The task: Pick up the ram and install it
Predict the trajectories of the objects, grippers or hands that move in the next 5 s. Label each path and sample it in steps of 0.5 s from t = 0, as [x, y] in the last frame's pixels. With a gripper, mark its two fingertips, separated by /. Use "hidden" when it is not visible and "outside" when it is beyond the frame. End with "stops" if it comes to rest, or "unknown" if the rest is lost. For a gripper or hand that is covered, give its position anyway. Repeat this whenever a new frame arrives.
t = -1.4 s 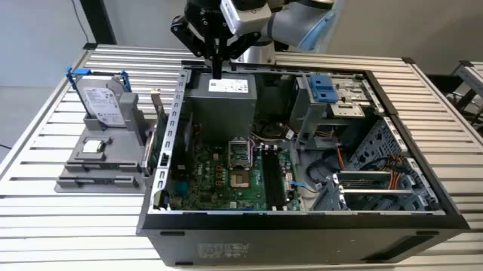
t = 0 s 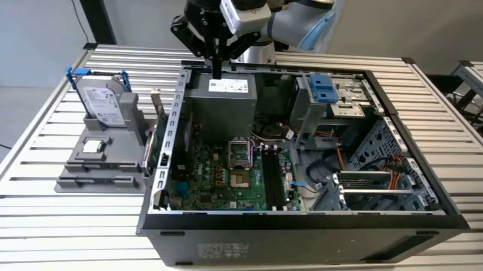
gripper: [218, 75]/[218, 75] [212, 75]/[212, 75] [206, 75]/[206, 75] [200, 75]/[200, 75] [193, 75]/[193, 75] [186, 74]/[186, 74] [177, 74]/[177, 74] [168, 74]/[168, 74] [161, 74]/[161, 74] [153, 73]/[153, 73] [144, 73]/[144, 73]

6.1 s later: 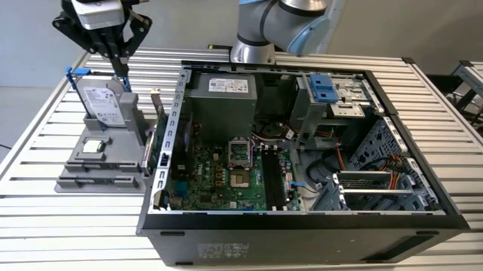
gripper: [121, 72]/[121, 72] [112, 72]/[112, 72] [102, 72]/[102, 72] [93, 71]/[93, 71] [88, 71]/[88, 71] [83, 71]/[83, 71] [77, 71]/[77, 71] [76, 71]/[76, 71] [74, 74]/[74, 74] [69, 80]/[69, 80] [65, 86]/[65, 86]

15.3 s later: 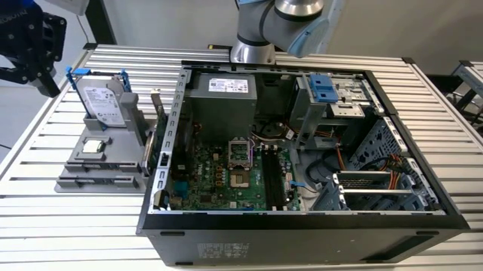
gripper: [51, 92]/[51, 92] [50, 92]/[50, 92] [49, 92]/[49, 92] [49, 93]/[49, 93] [49, 93]/[49, 93] [48, 93]/[48, 93] [48, 93]/[48, 93] [48, 93]/[48, 93] [48, 93]/[48, 93] [54, 68]/[32, 108] [54, 68]/[32, 108]

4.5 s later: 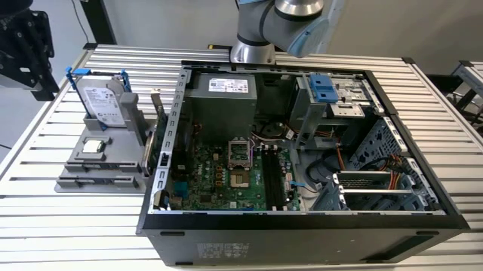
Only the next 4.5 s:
gripper: [54, 68]/[32, 108] [54, 68]/[32, 108] [55, 69]/[33, 109] [59, 73]/[36, 112] [61, 75]/[39, 114] [62, 77]/[40, 116] [65, 81]/[44, 121] [68, 86]/[48, 125] [71, 90]/[51, 130] [73, 95]/[54, 134]

